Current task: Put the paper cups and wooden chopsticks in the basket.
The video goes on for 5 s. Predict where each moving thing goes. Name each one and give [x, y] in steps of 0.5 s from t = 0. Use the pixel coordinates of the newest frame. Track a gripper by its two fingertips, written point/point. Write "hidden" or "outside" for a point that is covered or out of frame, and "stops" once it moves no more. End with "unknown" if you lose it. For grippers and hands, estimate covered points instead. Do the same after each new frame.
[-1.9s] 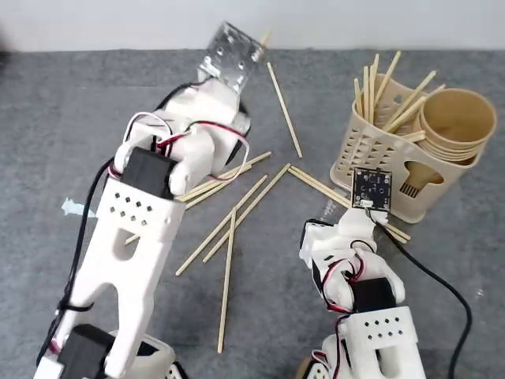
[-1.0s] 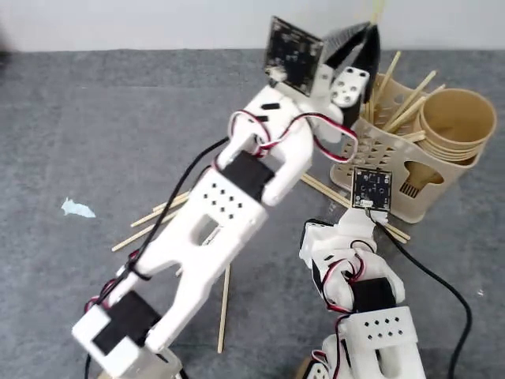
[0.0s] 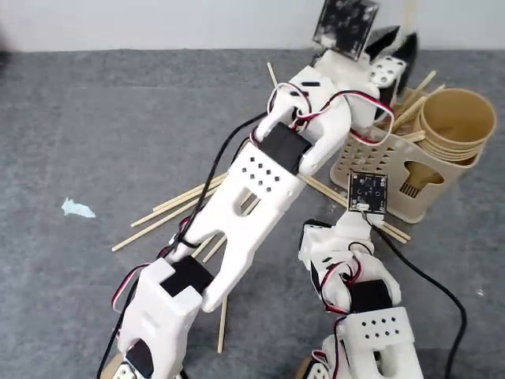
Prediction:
wooden chopstick: [401, 73] [385, 145] stops
wooden chopstick: [227, 280] [227, 280] [227, 280] [227, 280] [227, 280] [227, 280] [227, 279] [228, 277] [244, 266] [246, 240] [253, 228]
left gripper: [399, 26]/[416, 32] [352, 24]/[382, 34] [217, 44]/[242, 46] [126, 99]/[153, 103] [107, 154]/[130, 156] [114, 197]/[138, 199] [96, 210]/[118, 207] stops
right gripper: [353, 252]/[333, 250] [353, 252]/[333, 250] [352, 250]/[332, 248] [350, 242]/[330, 239] [292, 235]/[272, 238] [252, 223]/[234, 229] [238, 221]/[223, 228] [237, 221]/[230, 224] [243, 209]/[236, 211] [260, 188]/[253, 187] [277, 178]/[269, 176]

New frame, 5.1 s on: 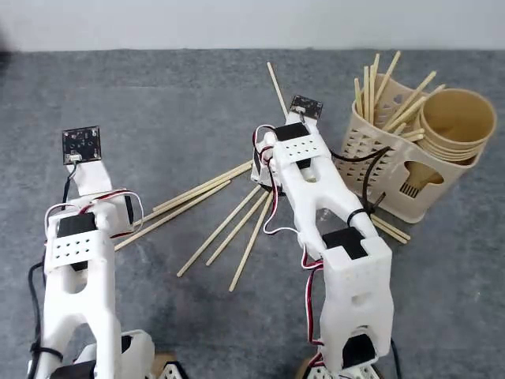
wooden chopstick: [256, 231] [256, 229] [259, 229] [258, 228] [255, 235] [256, 236] [253, 235] [265, 238] [271, 222] [310, 152] [391, 70]
wooden chopstick: [249, 215] [249, 215] [250, 216] [259, 219] [255, 224] [256, 225] [253, 224] [264, 224] [269, 208] [305, 140] [387, 64]
right gripper: [280, 180]/[272, 177] [282, 182]/[270, 178] [283, 185]/[263, 179] [279, 185]/[271, 182] [276, 182]/[264, 181] [275, 192]/[257, 192] [271, 201]/[252, 201] [270, 195]/[262, 195] [275, 176]/[266, 177] [317, 112]/[307, 112] [418, 20]/[408, 19]

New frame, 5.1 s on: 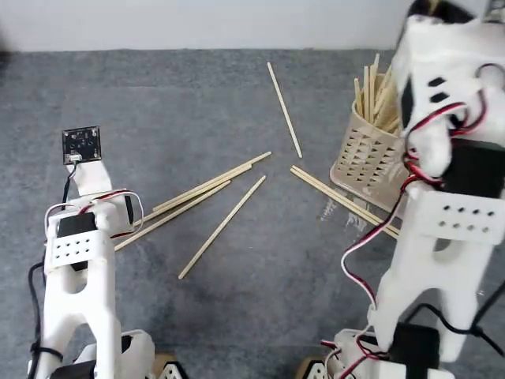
wooden chopstick: [407, 54] [412, 60] [368, 120] stops
wooden chopstick: [403, 49] [410, 54] [374, 114] stops
wooden chopstick: [191, 196] [191, 196] [191, 196] [191, 196] [191, 196] [191, 196] [191, 196] [190, 196] [188, 196] [187, 191] [186, 183]
left gripper: [96, 210]/[118, 207] [96, 210]/[118, 207] [103, 212]/[125, 209] [128, 201]/[148, 205] [151, 175]/[169, 186] [194, 168]/[207, 185] [217, 169]/[228, 187] [222, 172]/[231, 187] [223, 176]/[229, 185] [224, 171]/[227, 178] [223, 162]/[226, 168]
right gripper: [439, 2]/[428, 0] [446, 3]/[436, 0] [432, 49]/[401, 43] [387, 146]/[359, 146] [347, 223]/[325, 224] [356, 240]/[335, 238] [360, 242]/[339, 238] stops

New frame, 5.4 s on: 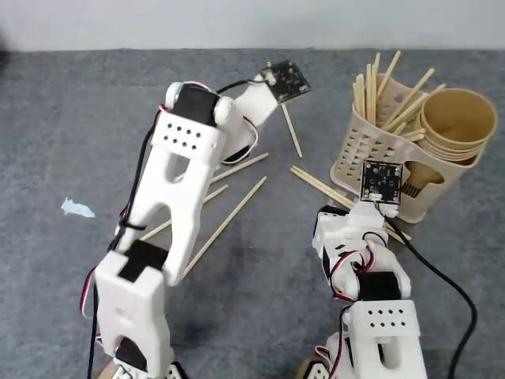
wooden chopstick: [209, 182] [209, 182] [209, 182] [209, 182] [209, 182] [209, 182] [206, 178] [206, 179] [237, 147] [281, 97] [276, 20]
wooden chopstick: [185, 176] [165, 193] [159, 208] [166, 214] [165, 214] [164, 213] [169, 205] [161, 206] stops
wooden chopstick: [171, 221] [171, 221] [171, 221] [171, 221] [171, 221] [171, 221] [173, 207] [165, 206] [199, 175] [247, 129] [270, 36]
left gripper: [223, 154]/[226, 159] [206, 170]/[209, 176] [199, 184]/[203, 192] [204, 190]/[209, 200] [203, 187]/[209, 202] [198, 178]/[209, 205] [203, 177]/[210, 189] [204, 176]/[209, 184] [226, 153]/[230, 159] [257, 115]/[262, 120] [282, 0]/[292, 0]
right gripper: [360, 242]/[339, 238] [360, 242]/[339, 238] [360, 242]/[339, 238] [360, 242]/[339, 238] [360, 242]/[339, 238] [360, 242]/[339, 238] [360, 242]/[339, 238] [360, 242]/[339, 238] [361, 242]/[341, 239] [364, 243]/[344, 240] [344, 256]/[324, 258]

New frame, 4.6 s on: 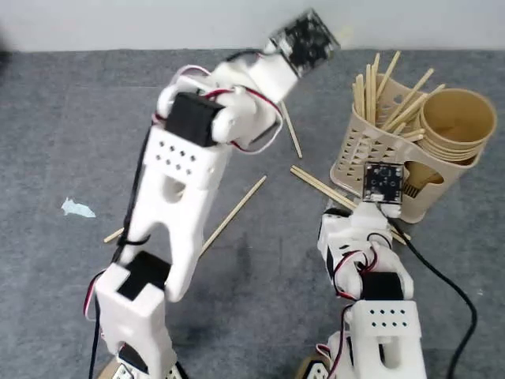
wooden chopstick: [290, 87] [288, 21] [342, 33] [378, 60] [389, 94] [372, 122] stops
wooden chopstick: [256, 120] [281, 35] [335, 38] [376, 69] [385, 102] [369, 131] stops
left gripper: [264, 107]/[268, 112] [291, 0]/[300, 0] [333, 0]/[343, 0] [378, 7]/[391, 9] [391, 36]/[419, 47] [331, 44]/[362, 59] [238, 73]/[265, 84] [175, 110]/[202, 120] [152, 155]/[177, 163] [139, 201]/[161, 208] [138, 223]/[159, 230]
right gripper: [365, 243]/[344, 240] [343, 256]/[323, 259] [339, 258]/[320, 262] [339, 258]/[320, 262] [339, 258]/[320, 262] [339, 258]/[320, 262] [339, 258]/[320, 262] [341, 251]/[321, 256] [333, 225]/[315, 234] [322, 194]/[306, 207] [314, 175]/[300, 188]

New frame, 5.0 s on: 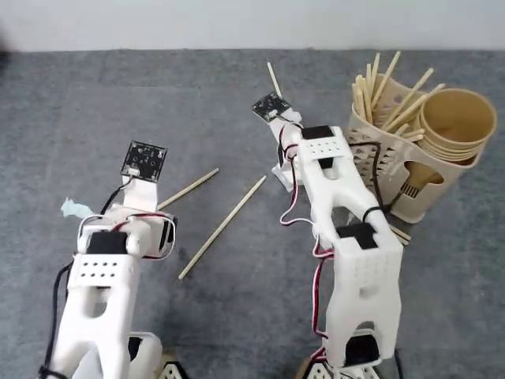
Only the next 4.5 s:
wooden chopstick: [350, 202] [341, 211] [337, 219] [340, 220] [343, 221] [341, 223] [332, 224] [330, 198] [346, 115] [394, 57]
wooden chopstick: [349, 207] [339, 216] [332, 225] [332, 227] [333, 228] [334, 228] [329, 227] [327, 201] [342, 118] [390, 59]
right gripper: [314, 175]/[300, 188] [311, 179]/[301, 188] [307, 181]/[297, 190] [310, 185]/[295, 201] [315, 193]/[298, 216] [318, 197]/[304, 214] [311, 197]/[303, 204] [313, 166]/[307, 170] [342, 80]/[333, 83] [407, 7]/[395, 7]

